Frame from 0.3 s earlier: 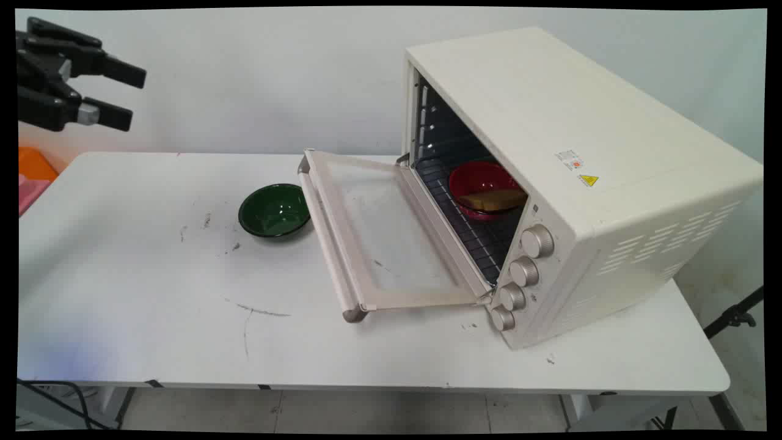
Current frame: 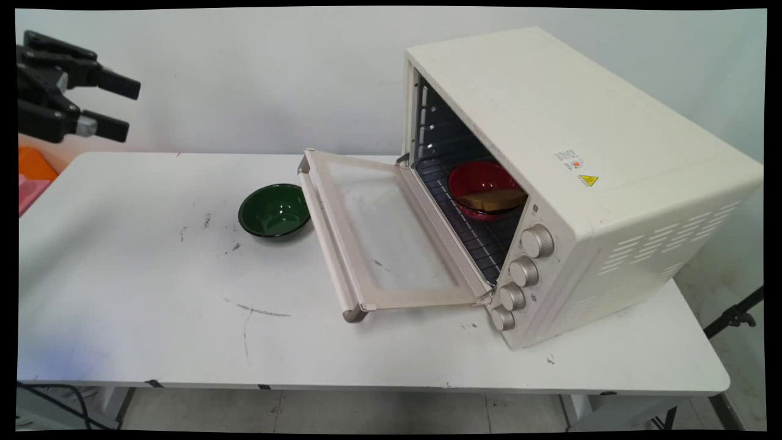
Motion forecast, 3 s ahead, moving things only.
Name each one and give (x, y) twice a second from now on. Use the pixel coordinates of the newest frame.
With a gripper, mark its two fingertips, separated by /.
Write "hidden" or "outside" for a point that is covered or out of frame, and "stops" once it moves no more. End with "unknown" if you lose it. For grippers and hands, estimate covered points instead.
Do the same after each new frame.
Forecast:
black robot gripper: (138, 90)/(127, 132) (183, 134)/(182, 173) (228, 177)/(237, 214) (275, 212)/(283, 236) (308, 232)/(310, 242) (328, 234)/(328, 240) (343, 229)/(343, 233)

